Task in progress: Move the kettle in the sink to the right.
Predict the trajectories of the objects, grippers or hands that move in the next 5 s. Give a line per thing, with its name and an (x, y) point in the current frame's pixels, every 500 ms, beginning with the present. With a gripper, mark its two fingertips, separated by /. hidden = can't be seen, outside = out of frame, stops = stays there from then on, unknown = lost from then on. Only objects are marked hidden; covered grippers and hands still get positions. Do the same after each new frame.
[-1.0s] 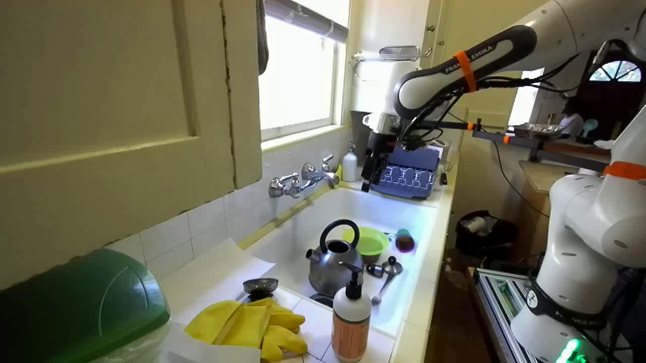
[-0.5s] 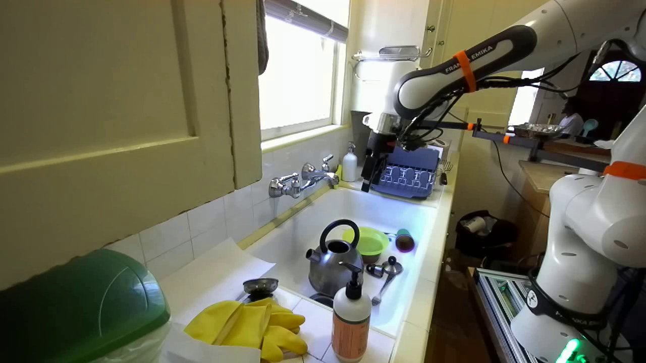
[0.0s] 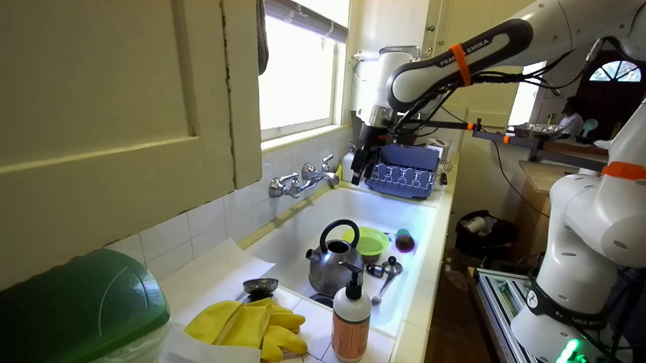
gripper: (367, 178)/(356, 185) (349, 163)/(334, 169) (353, 174)/(338, 181) (355, 176)/(340, 184) (366, 194)/(347, 203) (367, 221)/(350, 227) (355, 224)/(351, 226) (352, 224)/(352, 224) (345, 227)/(345, 227) (341, 228)/(341, 228) (339, 227)/(339, 227)

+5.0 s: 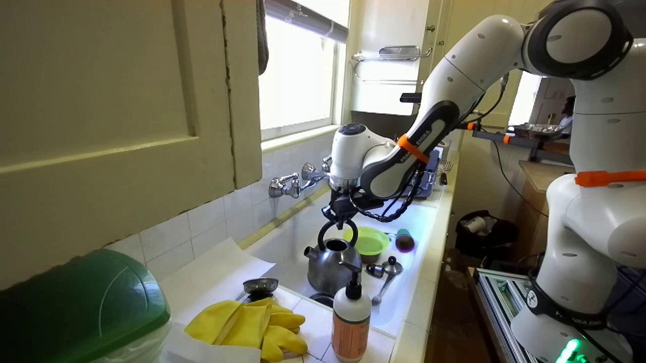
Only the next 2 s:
gripper: (339, 227)/(339, 227) (339, 226)/(339, 227) (334, 231)/(333, 231) (332, 232)/(332, 232) (343, 201)/(338, 204)

